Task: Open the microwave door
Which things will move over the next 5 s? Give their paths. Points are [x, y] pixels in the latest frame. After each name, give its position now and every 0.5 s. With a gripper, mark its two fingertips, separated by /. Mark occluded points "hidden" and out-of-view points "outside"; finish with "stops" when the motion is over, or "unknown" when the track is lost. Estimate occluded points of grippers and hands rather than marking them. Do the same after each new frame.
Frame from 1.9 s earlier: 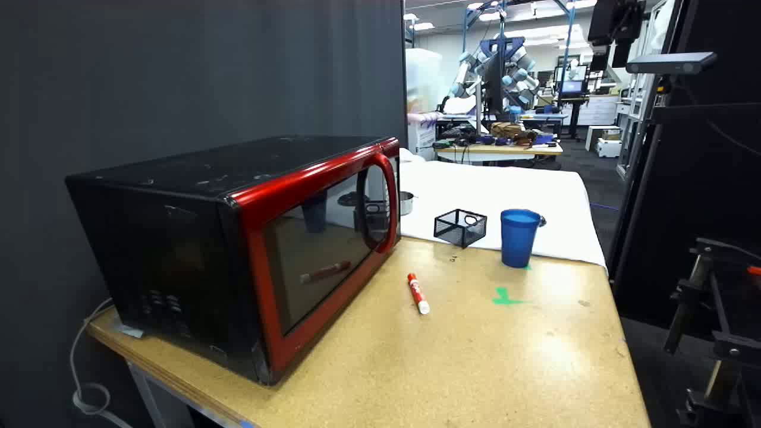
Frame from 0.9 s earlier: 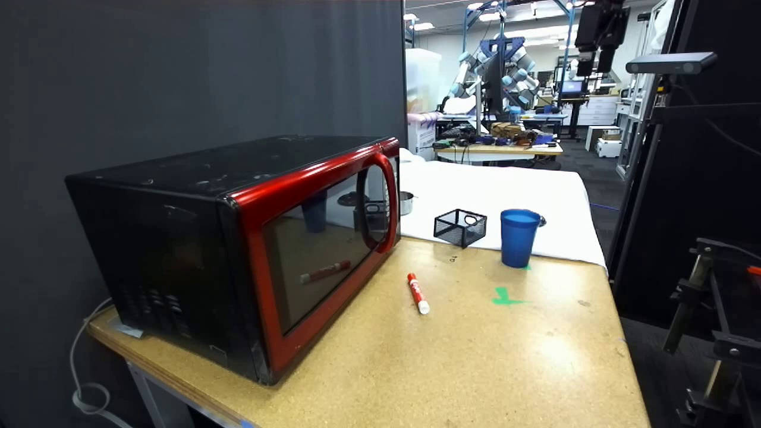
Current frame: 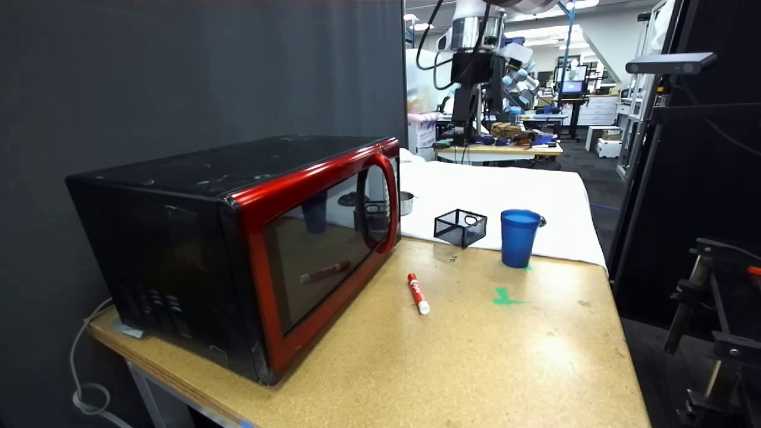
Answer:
gripper: [464, 138]/[459, 145] [440, 149]/[432, 158] [419, 153]/[408, 165] [419, 154]/[408, 167] [408, 175]/[395, 188] [401, 189]/[386, 200] [389, 197]/[378, 204] [388, 200]/[383, 203] [390, 198]/[384, 203] [396, 198]/[388, 202] [445, 216]/[439, 221]

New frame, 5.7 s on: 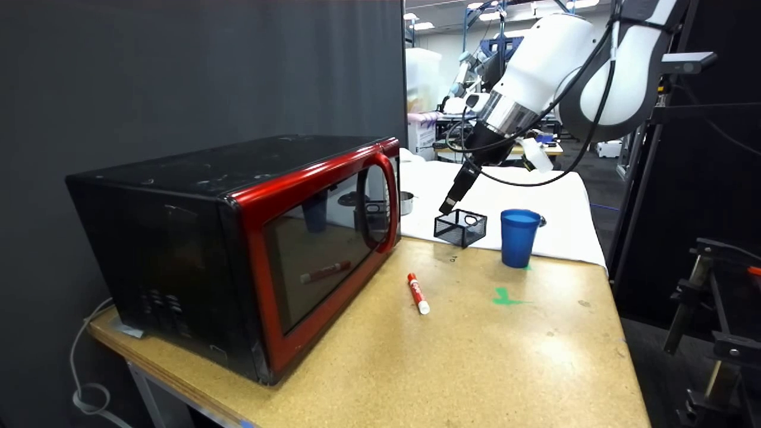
red microwave door: [319, 244] [319, 244] [319, 244] [319, 244] [319, 244] [319, 244] [322, 244] [326, 246] [339, 248] [346, 250] [346, 250]
gripper: [447, 201]/[443, 212] [438, 184]/[431, 196] [424, 180]/[416, 191] [405, 187]/[396, 198] [388, 193]/[380, 203] [382, 201]/[378, 206] [382, 202]/[379, 206] [385, 201]/[382, 205] [419, 203]/[414, 208] [439, 202]/[430, 212] [454, 206]/[450, 219]

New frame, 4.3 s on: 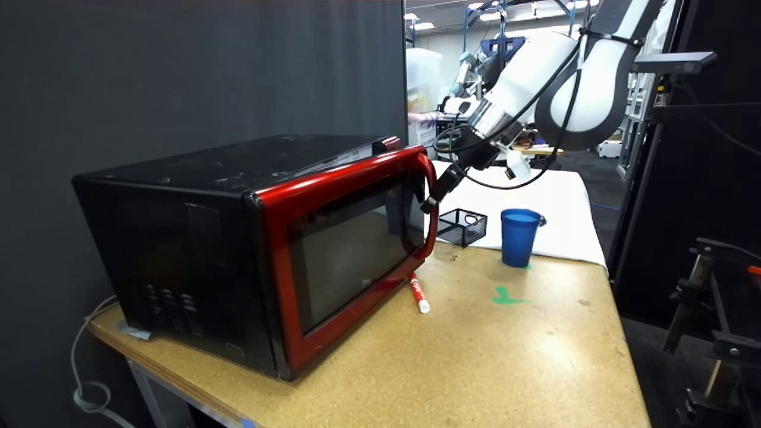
red microwave door: [346, 250] [346, 250] [346, 250] [346, 250] [346, 250] [346, 250] [346, 250] [352, 252] [375, 261] [397, 271] [411, 278]
gripper: [432, 203]/[424, 211] [447, 206]/[441, 218] [462, 187]/[456, 199] [471, 164]/[460, 172] [437, 125]/[423, 130] [405, 125]/[386, 130] [392, 152]/[367, 159] [393, 170]/[362, 181] [451, 191]/[421, 206] [473, 174]/[447, 190] [473, 175]/[451, 192]

